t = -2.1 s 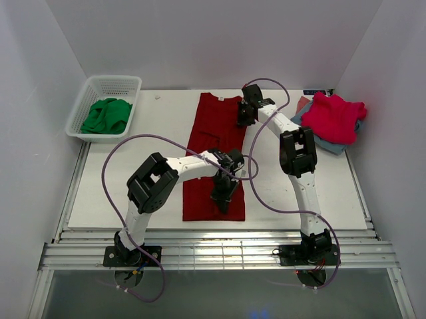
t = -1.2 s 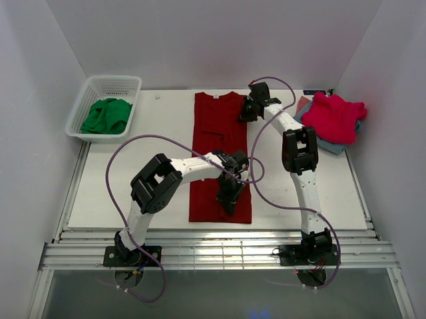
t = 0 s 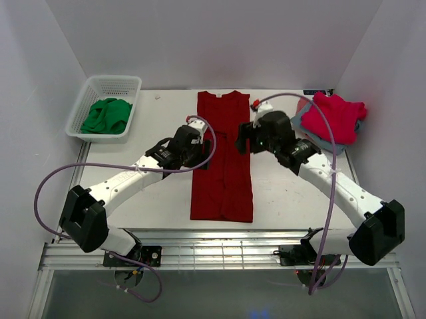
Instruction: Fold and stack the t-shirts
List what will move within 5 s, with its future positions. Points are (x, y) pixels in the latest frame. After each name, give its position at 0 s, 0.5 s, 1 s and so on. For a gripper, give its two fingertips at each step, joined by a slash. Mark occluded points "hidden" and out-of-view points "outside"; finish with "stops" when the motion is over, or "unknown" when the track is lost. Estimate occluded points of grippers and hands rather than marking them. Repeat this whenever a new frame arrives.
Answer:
dark red t-shirt: (222, 158) (222, 158) (222, 158) (222, 158) (222, 158) (222, 158) (222, 154) (222, 146) (222, 137) (223, 132) (224, 130)
robot's left gripper: (196, 159)/(211, 163) (195, 189)/(209, 190) (186, 207)/(201, 208) (185, 212)/(200, 213) (189, 211)/(202, 211) (193, 214)/(199, 214) (197, 210)/(197, 210) (208, 173)/(208, 173) (202, 158)/(202, 158) (205, 137)/(205, 137) (195, 127)/(205, 125)
robot's right gripper: (236, 143)/(252, 138) (243, 195)/(260, 192) (243, 218)/(259, 214) (240, 216)/(255, 214) (235, 212)/(249, 209) (240, 213)/(249, 211) (244, 211)/(245, 211) (239, 186)/(239, 186) (242, 153)/(242, 153) (245, 138)/(245, 138) (242, 126)/(259, 120)

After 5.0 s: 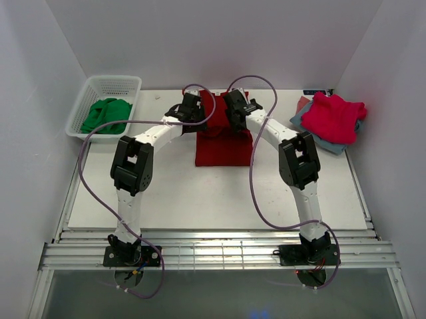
dark red t-shirt: (224, 130) (224, 130) (225, 133) (225, 138) stops
robot's left gripper: (196, 129)/(205, 127) (225, 121)/(225, 121) (237, 161)/(237, 161) (236, 169)/(236, 169) (237, 178)/(237, 178) (210, 153)/(227, 155) (181, 176)/(198, 177) (187, 173)/(203, 174) (191, 177)/(206, 177) (193, 177)/(207, 176) (202, 176)/(205, 176)
robot's right gripper: (242, 128)/(258, 122) (247, 114)/(248, 114) (242, 143)/(242, 143) (248, 128)/(248, 128) (255, 132)/(255, 132) (245, 160)/(263, 157) (242, 173)/(260, 171) (240, 179)/(257, 177) (240, 179)/(256, 177) (238, 179)/(252, 177) (239, 179)/(249, 177)

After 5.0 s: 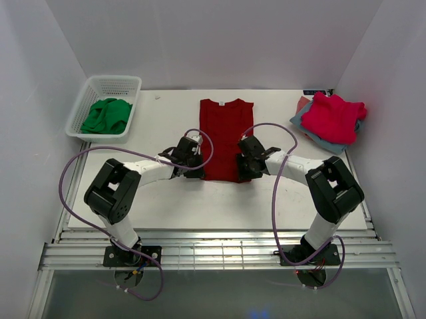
dark red t-shirt: (226, 141) (224, 150) (223, 150) (224, 149) (225, 141) (226, 130) (227, 126) (227, 126) (227, 126) (227, 126) (224, 132)
robot's left gripper: (203, 176)/(204, 176) (203, 189)/(203, 189) (204, 173)/(204, 173) (204, 159)/(204, 159) (204, 142)/(204, 142) (205, 127)/(205, 127) (194, 108)/(204, 106) (214, 101)/(214, 101) (211, 131)/(219, 130) (219, 121)/(227, 120) (214, 137)/(221, 136)
robot's right gripper: (240, 179)/(248, 177) (242, 189)/(242, 189) (242, 178)/(243, 178) (243, 163)/(244, 163) (245, 143)/(246, 143) (244, 125)/(245, 125) (246, 104)/(265, 103) (244, 94)/(246, 94) (231, 127)/(244, 125) (239, 131)/(257, 130) (245, 125)/(263, 125)

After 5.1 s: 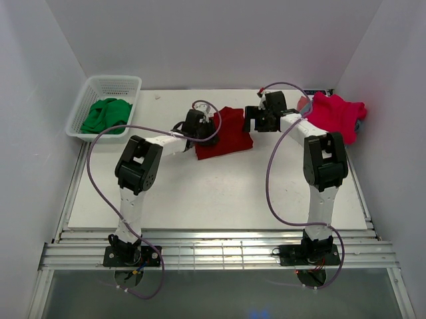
dark red t-shirt: (224, 134) (224, 137) (225, 139) (225, 139) (222, 141) (221, 142) (242, 130) (285, 117) (312, 103) (324, 112) (326, 116)
robot's left gripper: (212, 141)/(219, 141) (213, 145)/(219, 145) (214, 147)/(219, 147) (214, 147)/(220, 148) (215, 147)/(220, 148) (214, 149)/(219, 149) (207, 138)/(213, 139) (201, 154)/(208, 154) (199, 165)/(205, 165) stops
robot's right gripper: (243, 130)/(261, 130) (240, 141)/(257, 142) (236, 139)/(250, 140) (231, 138)/(244, 139) (218, 140)/(230, 139) (224, 144)/(226, 144) (250, 123)/(252, 123) (292, 107)/(295, 107) (323, 87)/(326, 87) (344, 103)/(348, 104) (347, 120)/(350, 120)

